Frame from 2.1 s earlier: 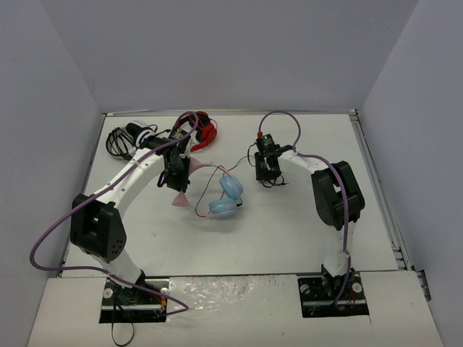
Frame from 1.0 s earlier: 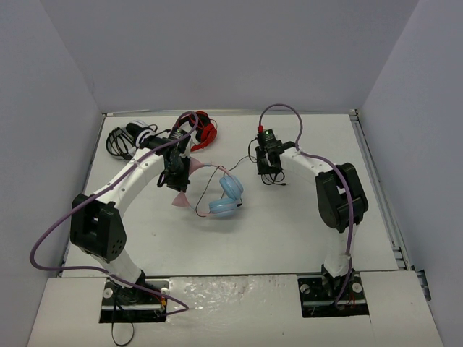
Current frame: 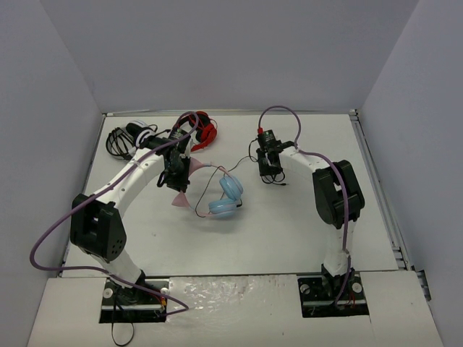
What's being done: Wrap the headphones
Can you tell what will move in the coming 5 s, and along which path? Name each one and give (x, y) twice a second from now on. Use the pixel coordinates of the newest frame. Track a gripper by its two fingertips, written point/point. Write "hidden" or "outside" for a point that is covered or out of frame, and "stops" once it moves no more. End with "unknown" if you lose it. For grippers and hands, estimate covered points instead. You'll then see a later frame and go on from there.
pink and blue cat-ear headphones: (214, 190) (214, 190) (214, 190) (214, 190) (219, 195) (229, 205) (235, 210) (238, 212) (243, 211) (253, 204) (259, 194)
robot's left gripper: (183, 191)/(185, 191) (183, 191)/(185, 191) (183, 191)/(185, 191) (183, 191)/(185, 191) (188, 195)/(190, 195) (200, 202)/(201, 202) (208, 208)/(209, 208) (211, 211)/(212, 211) (217, 209)/(218, 209) (226, 202)/(227, 202) (236, 195)/(238, 195)
robot's right gripper: (265, 175)/(268, 174) (265, 176)/(268, 176) (265, 176)/(266, 176) (265, 176)/(265, 176) (261, 166)/(261, 166) (260, 144)/(260, 144) (262, 136)/(262, 136) (267, 119)/(267, 119) (269, 114)/(269, 114) (269, 113)/(269, 113) (264, 115)/(264, 115)

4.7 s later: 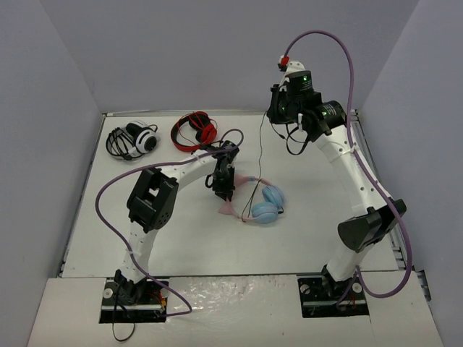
pink and blue cat-ear headphones: (256, 201) (261, 187) (263, 173) (254, 154) (247, 135) (244, 124) (239, 117) (236, 113) (235, 117) (233, 131) (231, 145)
robot's left gripper: (230, 200)/(231, 200) (239, 192)/(240, 192) (239, 181)/(240, 181) (230, 158)/(231, 158) (226, 146)/(227, 146) (222, 140)/(223, 139) (216, 130)/(217, 129) (213, 126)/(214, 126) (212, 129)/(212, 129) (209, 141)/(210, 140) (204, 161)/(205, 161)
robot's right gripper: (267, 114)/(267, 114) (262, 115)/(262, 115) (257, 125)/(257, 125) (253, 143)/(253, 143) (245, 167)/(245, 167) (244, 181)/(244, 181) (243, 186)/(243, 186) (251, 178)/(251, 178) (246, 175)/(246, 175) (247, 171)/(247, 171) (244, 168)/(244, 168)

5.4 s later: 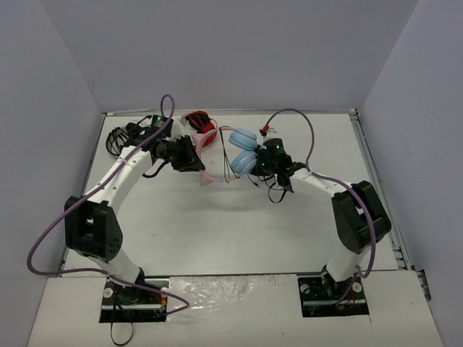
pink and blue cat-ear headphones: (229, 155) (232, 149) (233, 141) (235, 136) (235, 139) (233, 143) (230, 143) (226, 140) (227, 133) stops
robot's left gripper: (204, 169)/(205, 169) (208, 164)/(209, 163) (212, 157)/(212, 156) (213, 149)/(214, 149) (212, 153)/(213, 152) (207, 158)/(208, 157) (204, 156)/(205, 155) (200, 154)/(201, 153) (200, 147)/(201, 147) (198, 145)/(199, 144) (194, 143)/(196, 142)
robot's right gripper: (246, 166)/(246, 166) (247, 163)/(247, 163) (240, 174)/(240, 174) (242, 174)/(242, 174) (246, 167)/(246, 167) (250, 163)/(250, 163) (258, 162)/(258, 162) (262, 164)/(262, 164) (258, 169)/(258, 169) (252, 170)/(252, 170) (248, 172)/(248, 172)

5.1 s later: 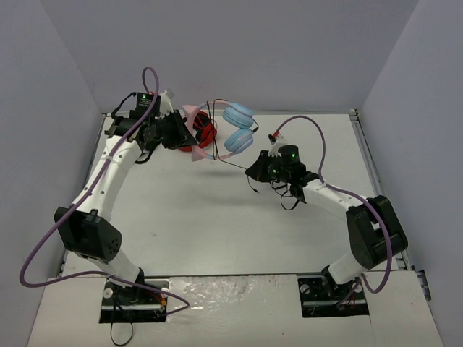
pink and blue cat-ear headphones: (224, 130) (228, 135) (233, 141) (236, 157) (237, 173) (237, 187) (236, 197) (233, 198) stops
robot's left gripper: (194, 143)/(196, 142) (197, 144)/(198, 144) (203, 154)/(204, 153) (205, 167)/(206, 167) (206, 181)/(207, 181) (207, 188)/(208, 188) (205, 194)/(206, 195) (203, 190)/(204, 191) stops
robot's right gripper: (246, 172)/(246, 172) (242, 174)/(242, 174) (238, 171)/(238, 171) (238, 171)/(238, 171) (238, 176)/(238, 176) (239, 178)/(239, 178) (243, 183)/(243, 183) (247, 184)/(247, 184) (250, 186)/(250, 186) (249, 183)/(249, 183) (247, 180)/(247, 180)

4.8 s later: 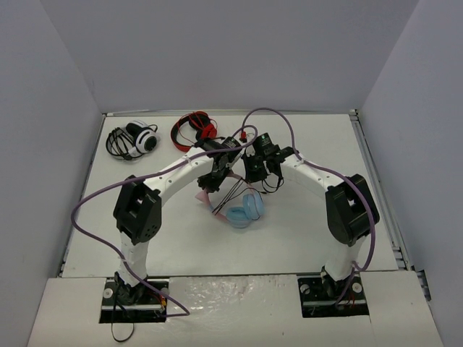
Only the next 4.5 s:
pink and blue cat-ear headphones: (234, 200) (232, 202) (223, 219) stops
robot's left gripper: (206, 191)/(207, 191) (205, 192)/(206, 193) (199, 203)/(199, 204) (200, 203)/(201, 204) (196, 201)/(205, 209) (192, 194)/(205, 203) (180, 184)/(196, 191) (156, 183)/(183, 188) (148, 183)/(176, 185) (146, 183)/(174, 186)
robot's right gripper: (247, 180)/(247, 180) (249, 177)/(250, 177) (254, 170)/(258, 168) (257, 166)/(262, 166) (255, 173)/(260, 172) (254, 183)/(259, 182) (253, 189)/(260, 188) (247, 180)/(271, 179) (254, 167)/(278, 167) (257, 162)/(282, 163)

